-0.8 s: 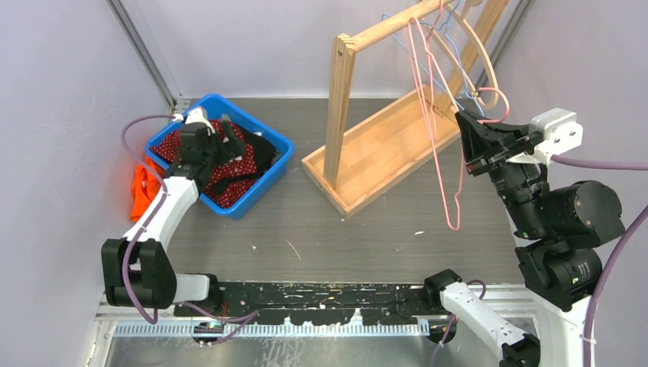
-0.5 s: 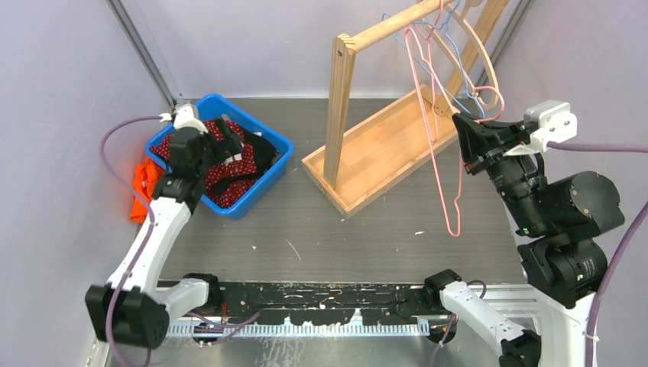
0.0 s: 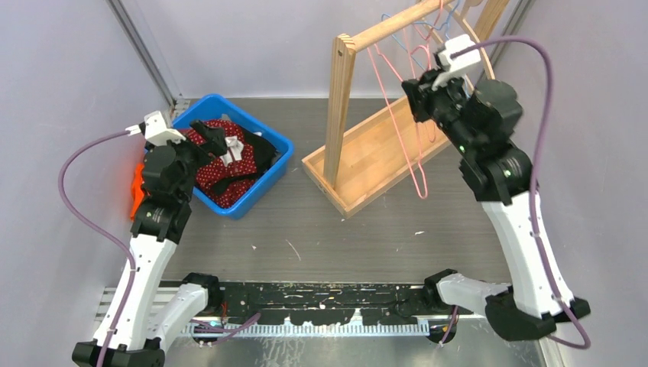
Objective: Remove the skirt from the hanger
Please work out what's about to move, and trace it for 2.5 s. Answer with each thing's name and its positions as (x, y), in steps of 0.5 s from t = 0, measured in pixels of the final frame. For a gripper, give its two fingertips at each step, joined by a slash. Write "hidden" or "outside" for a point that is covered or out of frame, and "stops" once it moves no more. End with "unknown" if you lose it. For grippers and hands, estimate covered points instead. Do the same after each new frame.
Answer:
pink wire hanger: (410, 114) (399, 73) (387, 65) (381, 63) (389, 80) (394, 86)
robot's left gripper: (191, 140)/(220, 127) (191, 145)/(221, 133) (192, 146)/(223, 136) (205, 148)/(236, 142) (211, 149)/(241, 143) (224, 144)/(255, 141)
robot's right gripper: (406, 82)/(407, 81) (399, 48)/(400, 48) (380, 40)/(381, 39) (373, 52)/(384, 48) (388, 77)/(420, 67) (415, 77)/(453, 69)

